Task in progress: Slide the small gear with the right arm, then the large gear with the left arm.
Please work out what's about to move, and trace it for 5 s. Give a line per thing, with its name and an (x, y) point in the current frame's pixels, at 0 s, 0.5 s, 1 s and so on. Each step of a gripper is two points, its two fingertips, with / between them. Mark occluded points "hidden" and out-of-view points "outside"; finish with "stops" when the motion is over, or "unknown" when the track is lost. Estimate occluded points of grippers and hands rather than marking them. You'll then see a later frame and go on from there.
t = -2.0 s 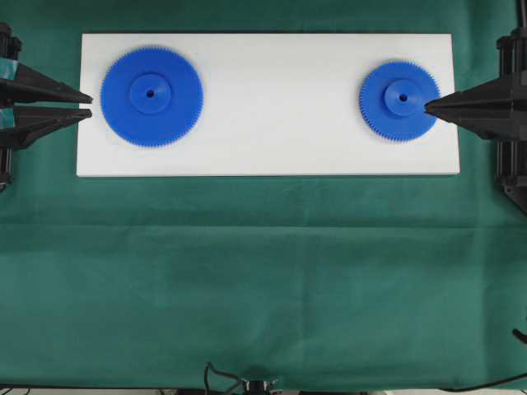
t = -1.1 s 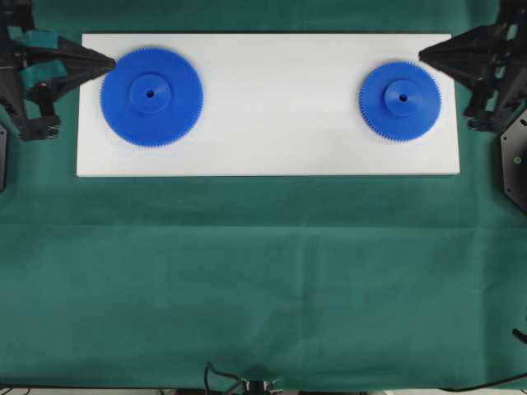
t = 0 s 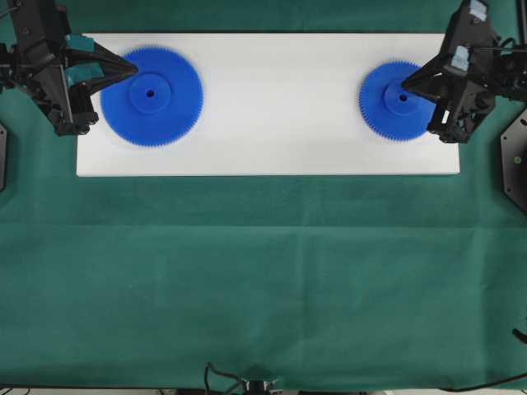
small blue gear: (400, 100) (400, 100) (400, 100) (397, 100) (363, 95) (275, 93) (230, 95) (226, 96) (247, 84) (321, 73) (391, 88)
large blue gear: (152, 96) (152, 96) (152, 96) (152, 96) (152, 96) (147, 97) (139, 98) stops
right gripper: (402, 83)/(402, 86) (401, 90)/(401, 94) (399, 93)/(399, 97) (396, 93)/(396, 96) (360, 88)/(360, 91) (270, 85)/(270, 89) (223, 88)/(223, 91) (219, 91)/(219, 94) (242, 77)/(242, 81) (318, 65)/(318, 68) (389, 81)/(389, 84)

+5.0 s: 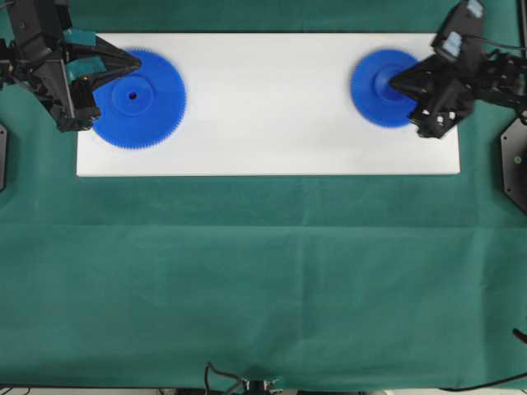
small blue gear: (391, 88) (408, 96) stops
large blue gear: (135, 99) (135, 99) (135, 99) (135, 99) (135, 99) (135, 99) (135, 99) (138, 98) (145, 95) (174, 90) (270, 85)
left gripper: (141, 62)/(141, 65) (141, 62)/(141, 65) (141, 62)/(141, 65) (137, 69)/(137, 72) (134, 76)/(134, 80) (131, 83)/(131, 87) (132, 89)/(132, 93) (138, 93)/(138, 96) (147, 89)/(147, 92) (177, 83)/(177, 87) (274, 78)/(274, 82)
right gripper: (390, 81)/(390, 84) (407, 89)/(407, 92) (407, 89)/(407, 92) (407, 80)/(407, 83) (407, 70)/(407, 74) (408, 63)/(408, 67) (408, 63)/(408, 67) (408, 63)/(408, 67) (407, 64)/(407, 67) (405, 64)/(405, 68) (403, 63)/(403, 68)

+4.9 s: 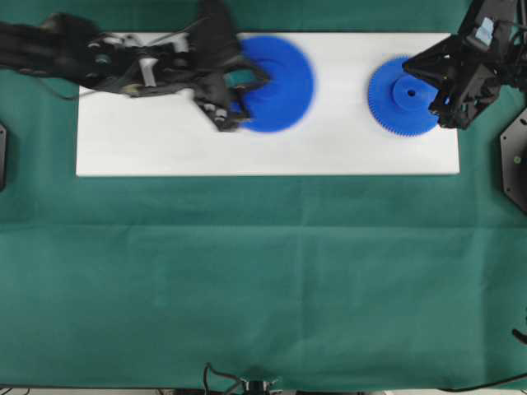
small blue gear: (408, 96) (417, 97) (426, 99) stops
large blue gear: (264, 84) (298, 90) (332, 97) (328, 97) (270, 90) (181, 83) (148, 91) (134, 95) stops
left gripper: (268, 77)/(268, 81) (304, 84)/(304, 87) (339, 91)/(339, 94) (335, 91)/(335, 95) (275, 83)/(275, 87) (185, 76)/(185, 80) (151, 85)/(151, 88) (135, 89)/(135, 92) (131, 80)/(131, 83) (131, 84)/(131, 87) (134, 98)/(134, 102)
right gripper: (403, 63)/(403, 67) (402, 64)/(402, 68) (402, 64)/(402, 68) (402, 64)/(402, 68) (402, 64)/(402, 68) (400, 64)/(400, 68) (397, 65)/(397, 69) (396, 65)/(396, 69) (396, 65)/(396, 69) (391, 74)/(391, 78) (381, 90)/(381, 94)

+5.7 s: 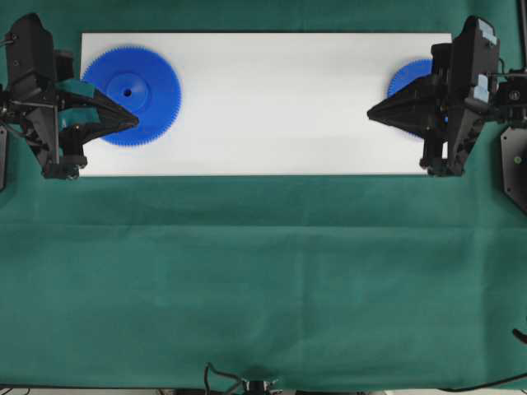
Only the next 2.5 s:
left gripper: (137, 119)/(137, 123) (140, 146)/(140, 150) (141, 163)/(141, 166) (142, 165)/(142, 168) stops
right gripper: (368, 112)/(368, 116) (359, 142)/(359, 146) (352, 162)/(353, 166) (348, 167)/(349, 171) (344, 172)/(345, 176) (342, 175)/(343, 179)

